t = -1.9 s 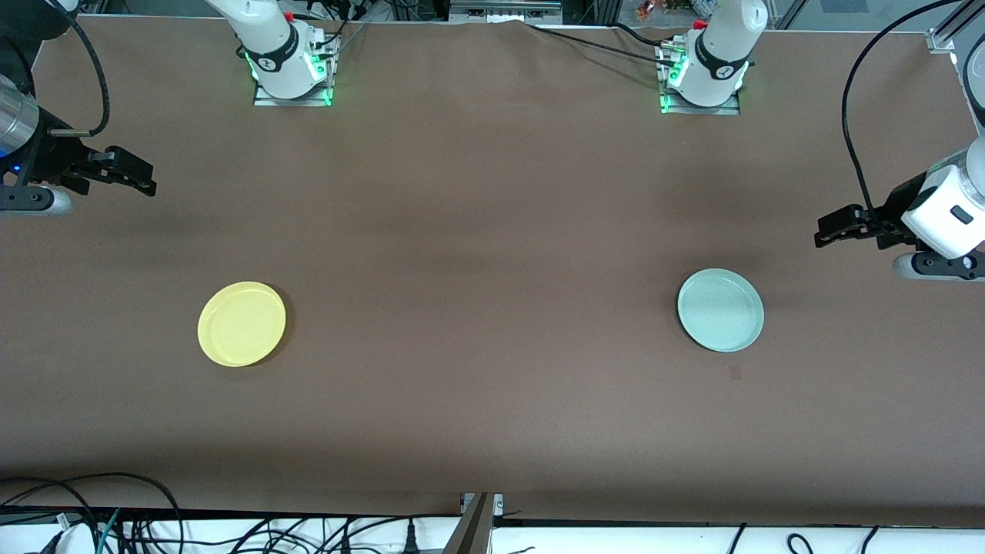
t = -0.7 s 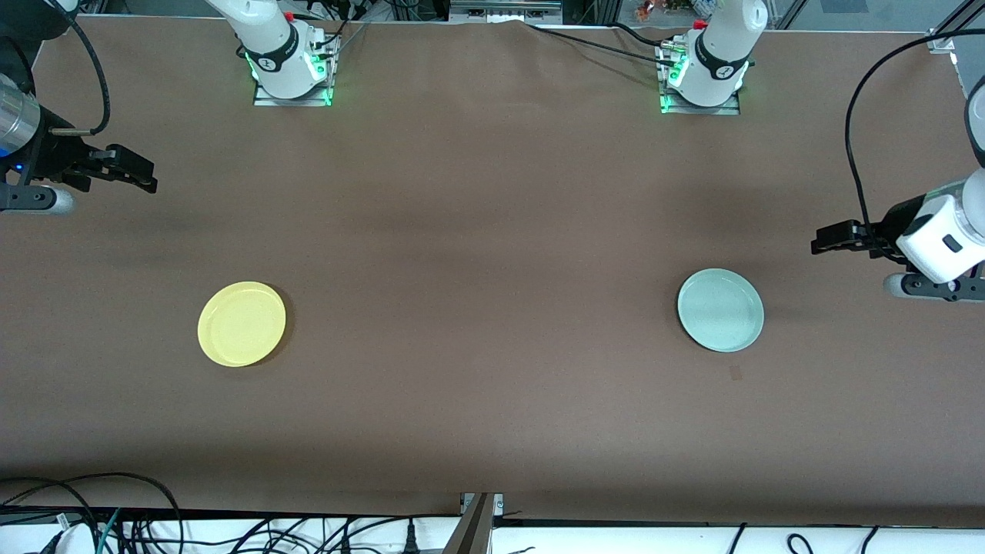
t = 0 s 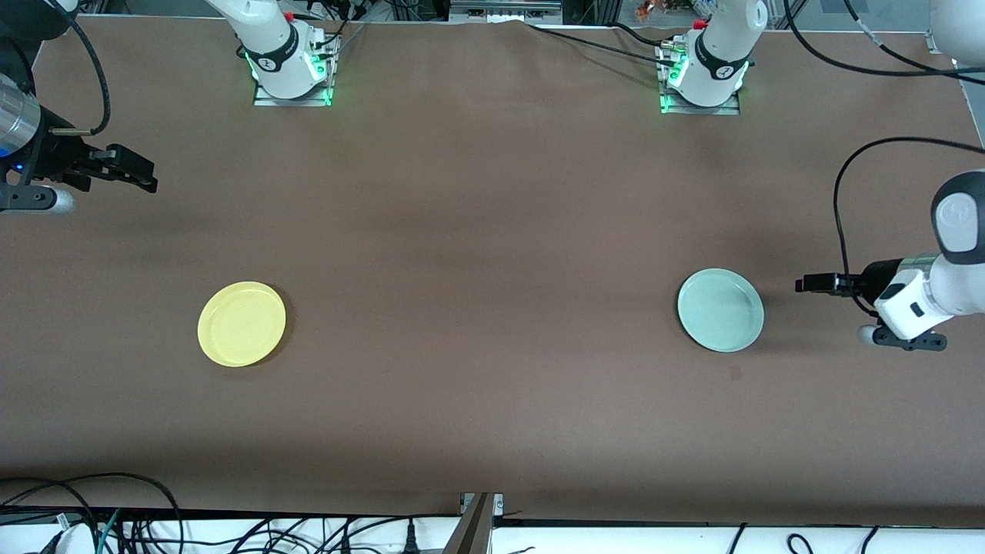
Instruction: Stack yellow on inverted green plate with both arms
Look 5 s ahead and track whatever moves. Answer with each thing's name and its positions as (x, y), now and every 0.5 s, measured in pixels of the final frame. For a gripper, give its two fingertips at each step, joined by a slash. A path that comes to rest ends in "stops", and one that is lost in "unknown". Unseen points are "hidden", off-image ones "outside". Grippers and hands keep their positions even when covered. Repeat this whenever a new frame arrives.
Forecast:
pale green plate: (720, 309) (720, 309) (720, 309) (720, 309) (720, 309) (719, 308) (712, 309) (675, 323) (629, 344) (599, 365) (573, 362)
robot's left gripper: (798, 287)/(839, 292) (786, 305)/(824, 310) (762, 315)/(799, 319) (745, 312)/(781, 318) (738, 306)/(774, 311) (747, 306)/(758, 307) (752, 308)/(754, 308) (715, 331)/(717, 331) (674, 353)/(676, 354) (638, 378)/(639, 379) (596, 364)/(598, 365)

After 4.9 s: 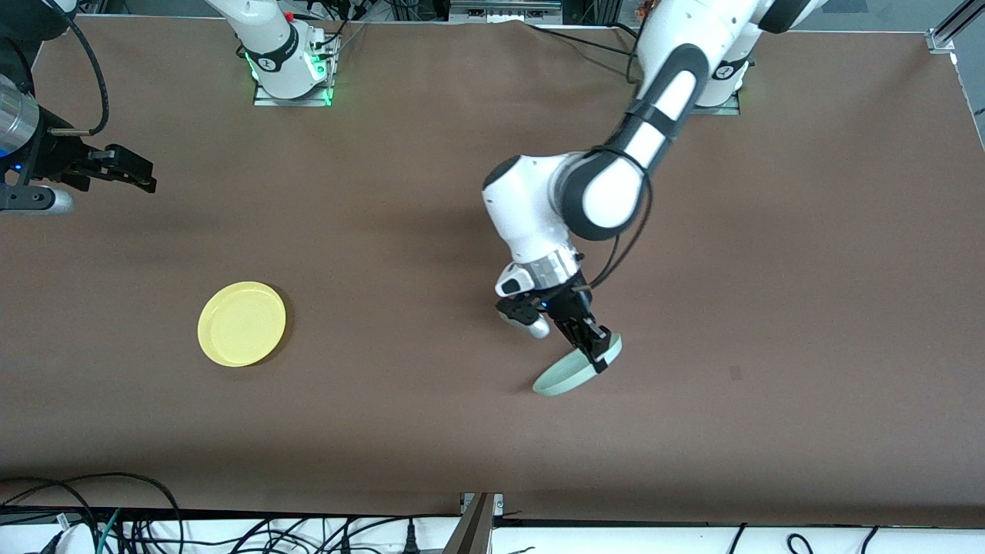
pale green plate: (577, 365) (550, 343) (535, 329) (512, 314) (503, 312) stops
yellow plate: (242, 323) (242, 323) (242, 323) (242, 323) (242, 323) (242, 323) (242, 323) (242, 323) (247, 324) (257, 340) (328, 330)
robot's left gripper: (601, 368)/(602, 369) (558, 340)/(558, 341) (536, 318)/(537, 318) (499, 286)/(502, 286) (468, 262)/(491, 264) (478, 272)/(520, 272) (610, 311)/(664, 297) (745, 312)/(804, 302) (859, 277)/(924, 274) (830, 237)/(889, 237) (827, 236)/(886, 236)
robot's right gripper: (91, 186)/(152, 188) (91, 186)/(151, 188) (90, 186)/(151, 188) (90, 186)/(150, 188) (79, 185)/(139, 189) (66, 215)/(120, 225) (139, 303)/(176, 309) (183, 324)/(209, 328) (202, 330)/(208, 331) (214, 336)/(214, 336) (267, 328)/(268, 328)

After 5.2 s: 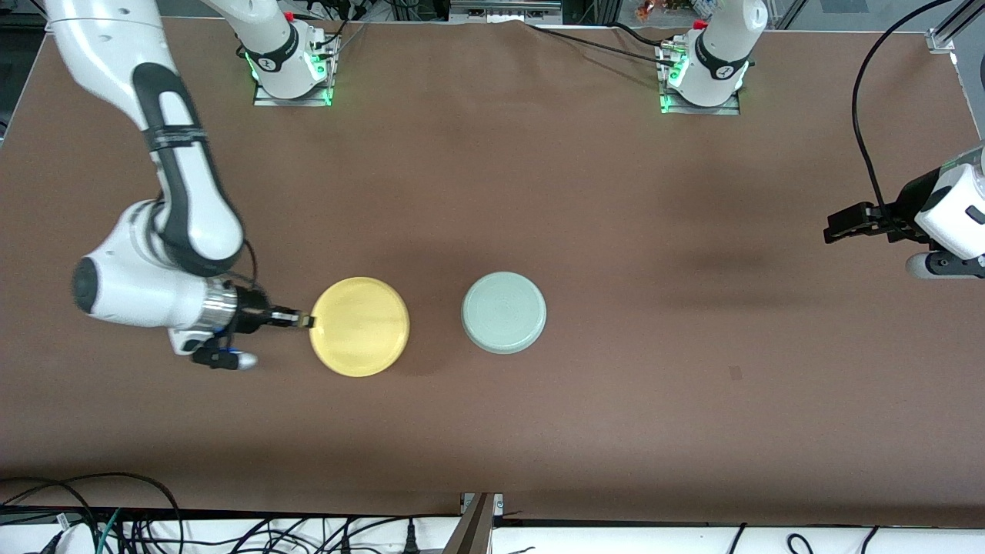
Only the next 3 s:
yellow plate: (359, 326) (450, 310) (493, 304) (497, 306) stops
robot's right gripper: (312, 321)/(313, 321) (421, 302)/(422, 302) (456, 307)/(456, 307) (444, 308)/(467, 306) (338, 312)/(381, 314) (219, 280)/(270, 284) (109, 214)/(171, 212)

